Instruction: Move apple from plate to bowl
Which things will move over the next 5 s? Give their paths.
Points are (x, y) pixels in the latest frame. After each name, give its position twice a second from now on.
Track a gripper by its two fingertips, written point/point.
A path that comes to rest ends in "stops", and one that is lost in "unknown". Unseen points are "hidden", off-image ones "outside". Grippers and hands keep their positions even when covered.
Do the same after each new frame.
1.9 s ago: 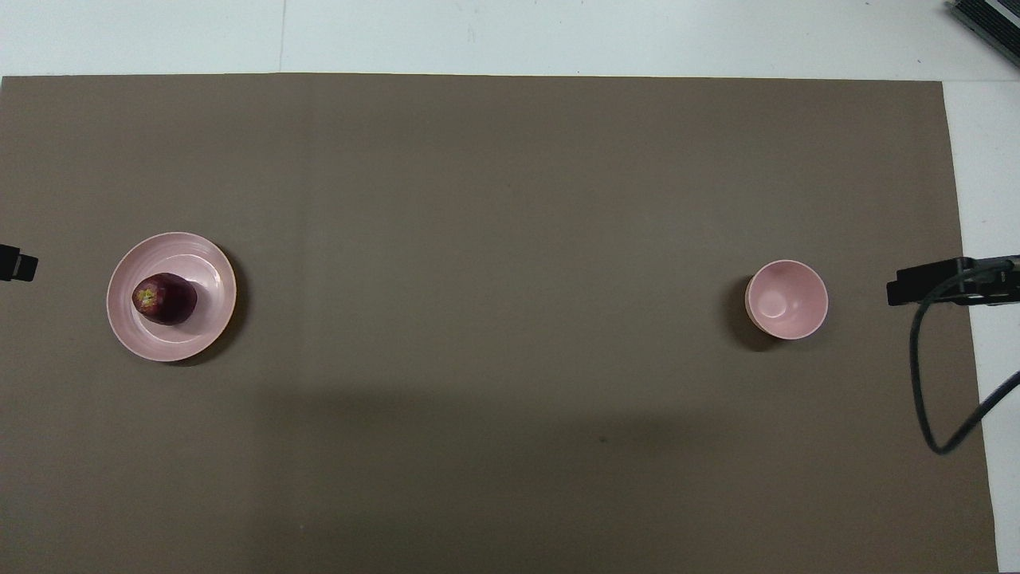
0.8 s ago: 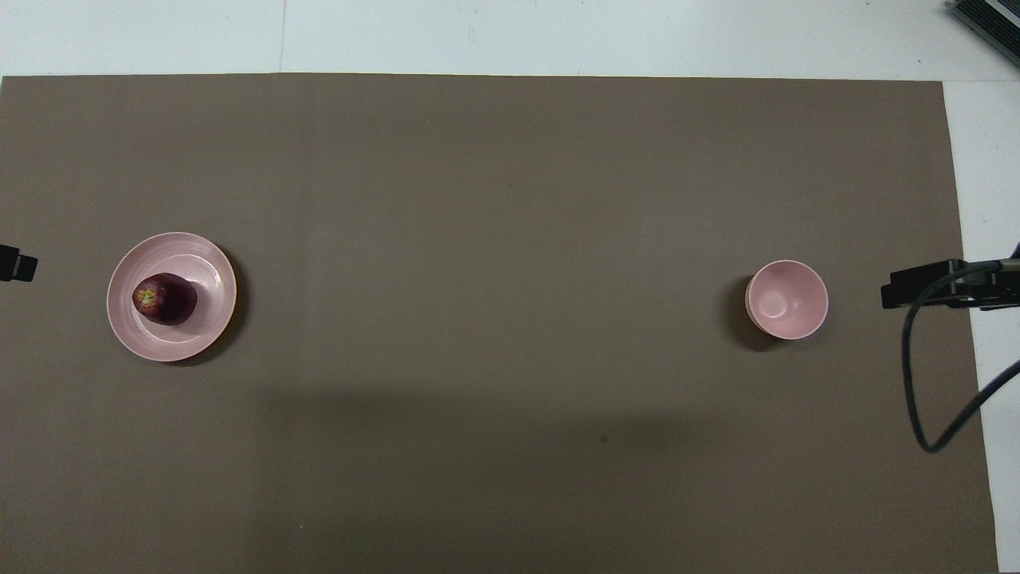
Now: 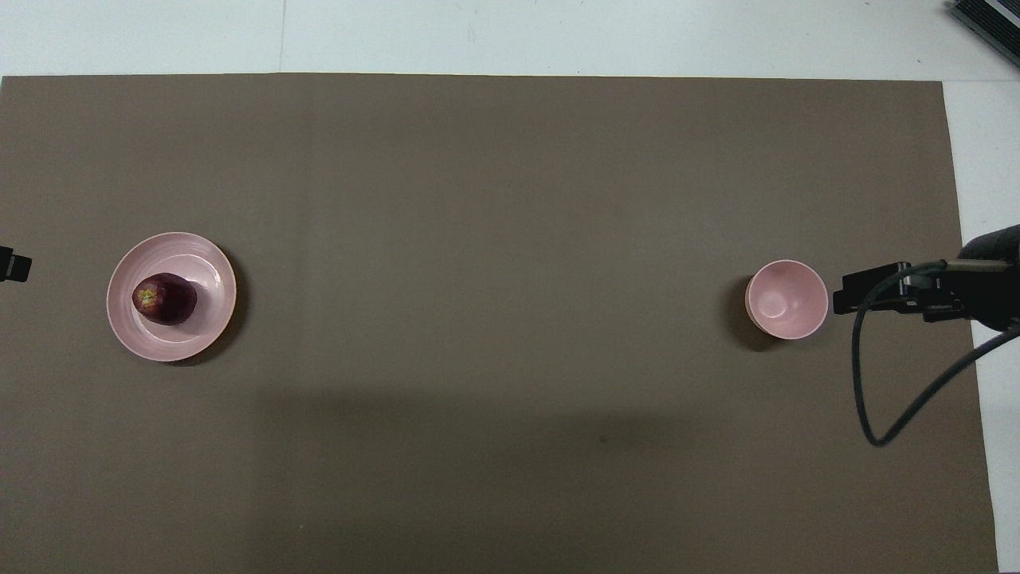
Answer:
dark red apple: (164, 298) (164, 298) (164, 298) (164, 298) (164, 298) (164, 298) (164, 297) (247, 271) (325, 255) (358, 261) (377, 280)
robot's left gripper: (16, 268)/outside (9, 267)/outside (95, 263)/(14, 249) (156, 285)/(90, 273) (180, 292)/(120, 282) (180, 297)/(139, 290) (195, 272)/(155, 269) (271, 249)/(240, 251) (335, 242)/(314, 255) (367, 247)/(347, 262) (391, 269)/(369, 283)
robot's right gripper: (927, 311)/(842, 303) (891, 312)/(807, 303) (821, 338)/(745, 306) (687, 381)/(626, 326) (571, 355)/(545, 276) (518, 332)/(510, 252) (469, 321)/(476, 244) (440, 322)/(452, 247) (412, 328)/(427, 255) (393, 325)/(408, 250) (373, 323)/(387, 248)

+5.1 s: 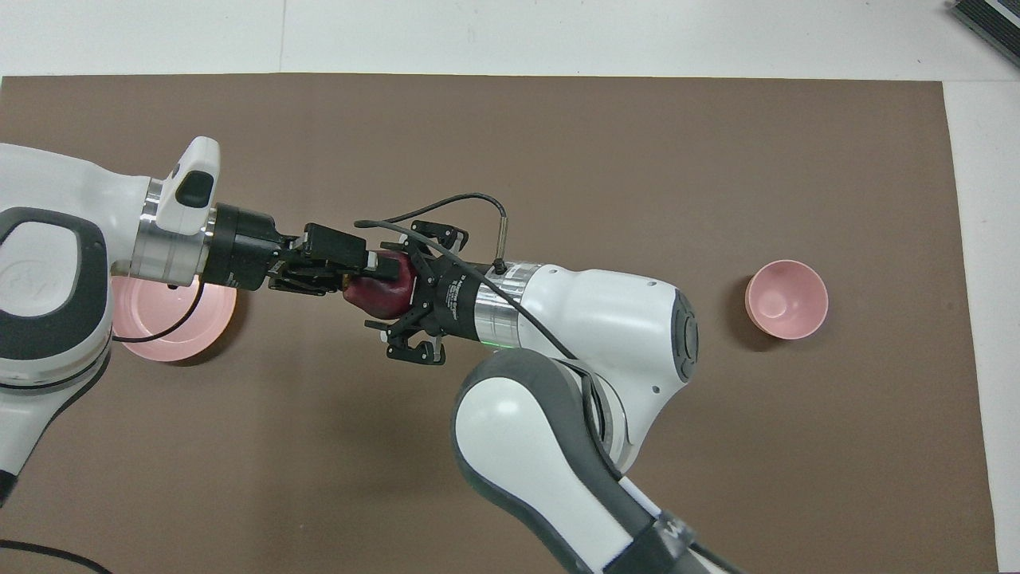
dark red apple: (379, 284) (380, 284) (385, 283) (387, 286) (488, 301) (591, 309) (702, 298) (769, 286) (781, 287) stops
robot's left gripper: (393, 269)/(371, 284) (393, 269)/(371, 284) (370, 265)/(333, 282) (332, 294)/(276, 292) (267, 292)/(201, 283) (213, 247)/(136, 233) (78, 229)/outside (59, 240)/outside (42, 258)/outside stops
robot's right gripper: (372, 319)/(385, 249) (372, 311)/(383, 252) (377, 304)/(386, 248) (411, 313)/(404, 259) (512, 310)/(483, 272) (612, 304)/(567, 285) (737, 287)/(689, 278) (793, 270)/(749, 265) (798, 273)/(755, 270) (802, 277)/(759, 275) (805, 276)/(764, 274)

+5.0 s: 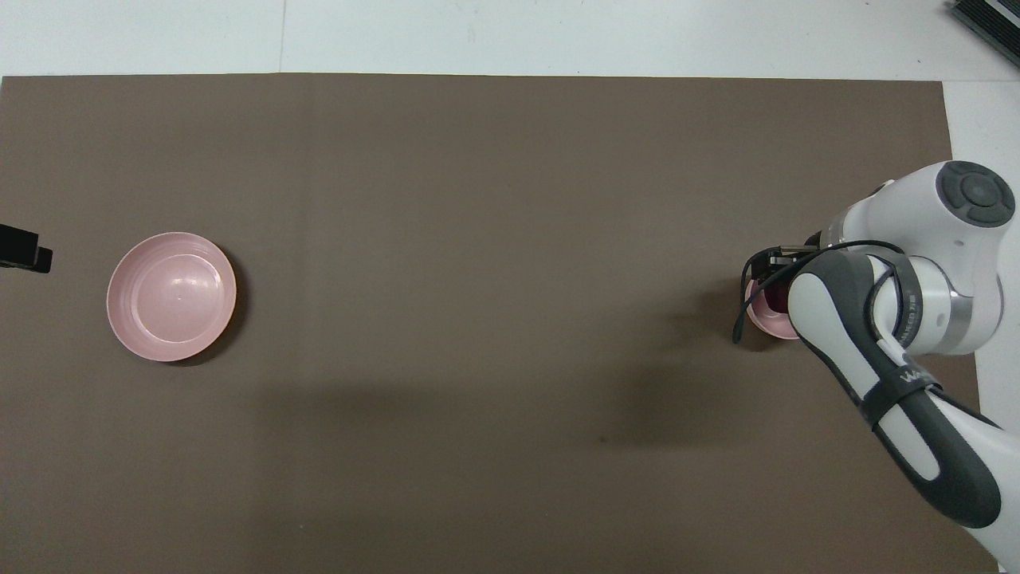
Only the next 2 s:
robot's right gripper: (805, 276)/(763, 274) (807, 280)/(753, 277) (831, 277)/(769, 274) (914, 284)/(837, 278) (990, 304)/(898, 298)

